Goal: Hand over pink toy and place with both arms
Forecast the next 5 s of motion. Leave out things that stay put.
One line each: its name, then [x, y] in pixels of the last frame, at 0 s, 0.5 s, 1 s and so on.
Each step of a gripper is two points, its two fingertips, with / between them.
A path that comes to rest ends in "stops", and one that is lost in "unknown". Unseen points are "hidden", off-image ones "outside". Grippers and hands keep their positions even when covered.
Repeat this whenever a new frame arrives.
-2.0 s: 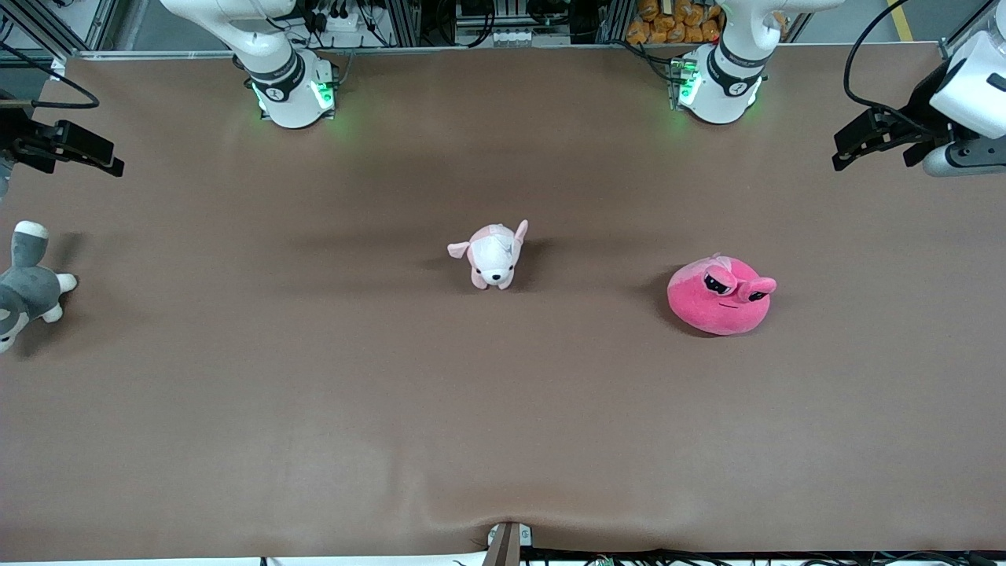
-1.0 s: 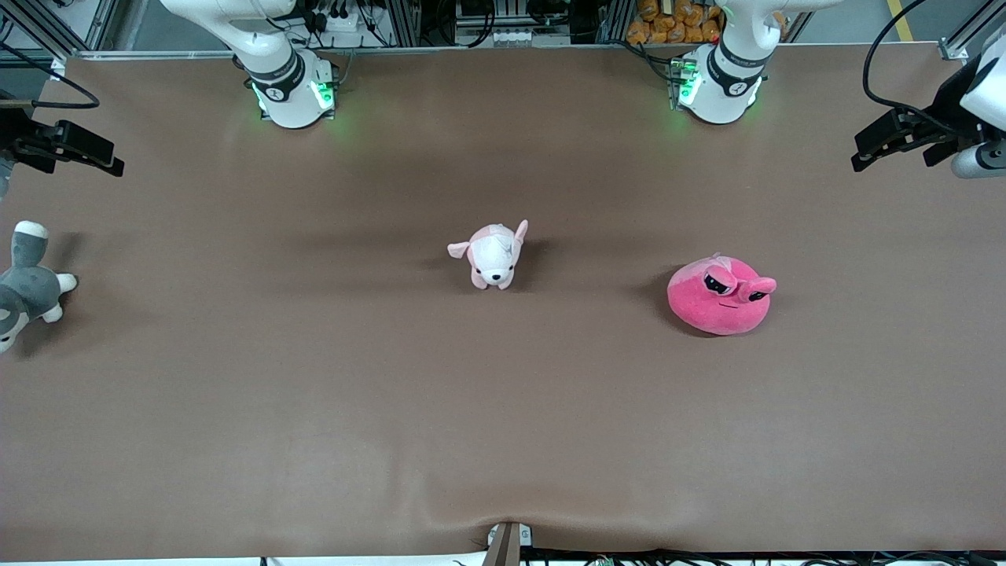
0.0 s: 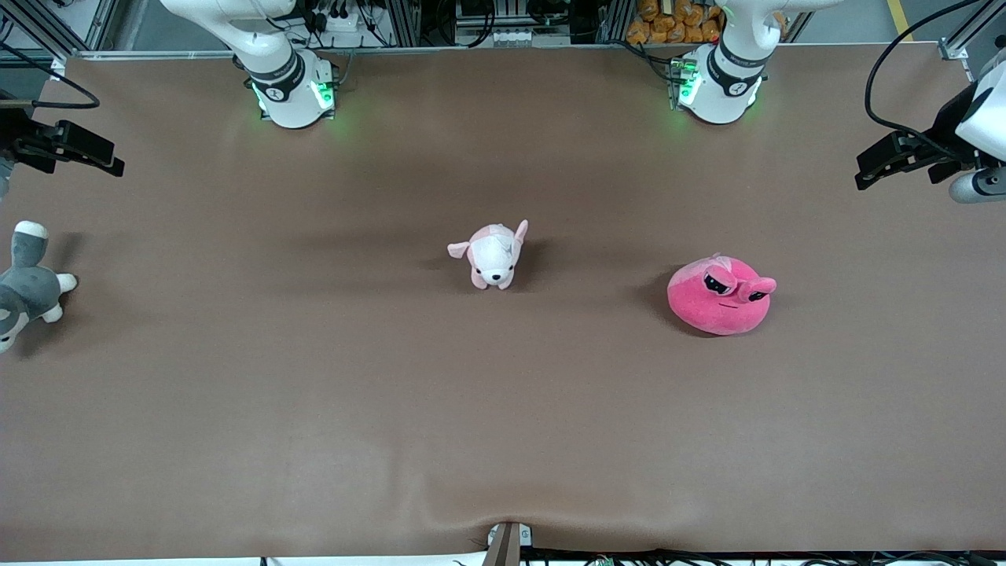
robot's left gripper: [864, 186]/[933, 178] [853, 187]/[920, 175] [846, 195]/[907, 173] [832, 217]/[880, 181] [816, 233]/[847, 186] [800, 261]/[808, 210] [802, 275]/[800, 226] [779, 290]/[776, 244] [761, 294]/[760, 269] [759, 292]/[758, 285] [751, 271]/[751, 265]

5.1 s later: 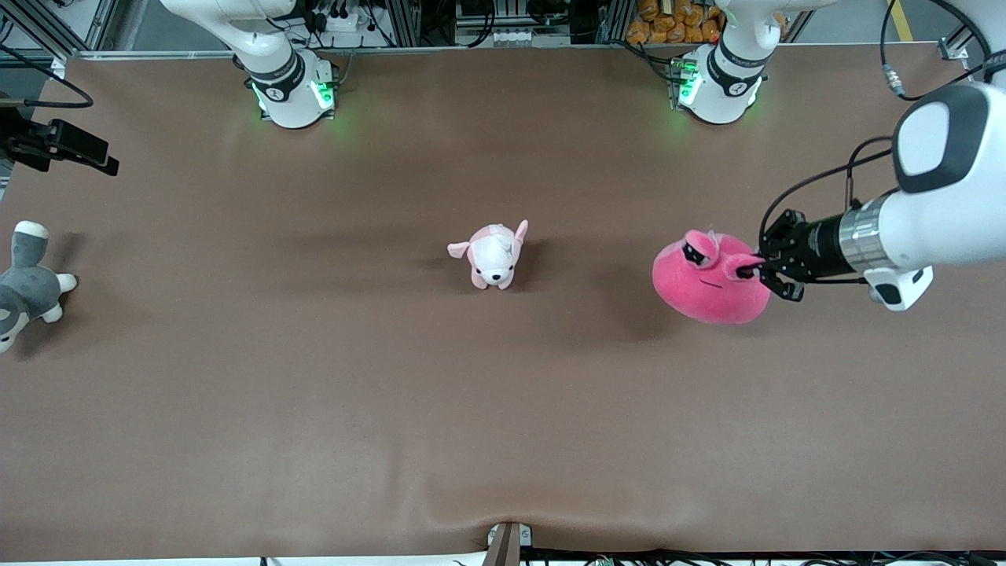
bright pink round plush toy: [711, 278] [646, 254] [581, 230] [492, 215] [462, 204] [458, 200] [456, 197] [455, 194] [426, 207] [356, 257] [306, 283]
robot's left gripper: [747, 264]/[747, 258] [677, 229]/[677, 223] [607, 200]/[607, 193] [502, 185]/[501, 178] [469, 169]/[468, 162] [464, 164]/[464, 157] [464, 164]/[463, 157] [463, 163]/[463, 156] [460, 165]/[459, 157] [485, 193]/[478, 143] [615, 209]/[624, 151]
robot's right gripper: [56, 173]/[118, 175] [69, 176]/[131, 177] [200, 196]/[256, 182] [336, 194]/[387, 159] [367, 188]/[414, 145] [383, 182]/[426, 138] [403, 171]/[443, 132] [421, 166]/[430, 157] [388, 188]/[394, 184] [314, 236]/[321, 233] [283, 279]/[289, 276]

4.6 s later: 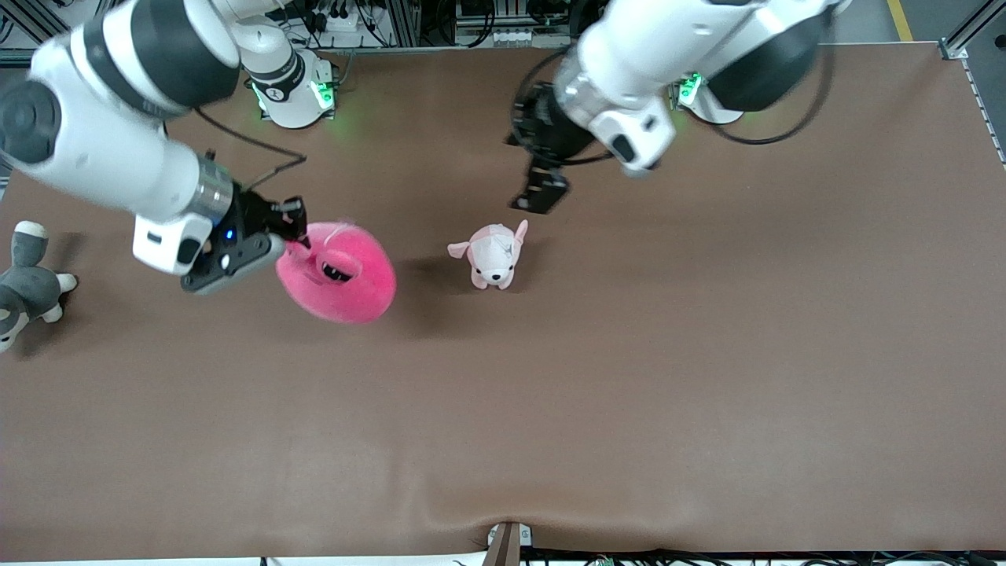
bright pink round plush toy: [335, 272] [294, 288] [253, 304] [222, 316] [222, 317] [218, 319] stops
robot's left gripper: [518, 204]/[513, 144] [646, 209]/[663, 153] [740, 219]/[778, 176] [792, 225]/[845, 189] [862, 202]/[930, 179] [892, 163]/[965, 156] [888, 140]/[959, 134] [874, 143]/[944, 137] [850, 148]/[918, 141] [846, 152]/[914, 144] [857, 170]/[926, 160]
robot's right gripper: [303, 251]/[309, 248] [268, 286]/[273, 283] [214, 297]/[219, 293] [196, 303]/[199, 299] [192, 305]/[195, 300] [149, 333]/[170, 300] [115, 319]/[146, 281] [88, 292]/[130, 258] [62, 236]/[118, 211] [49, 200]/[109, 196] [50, 186]/[110, 188]

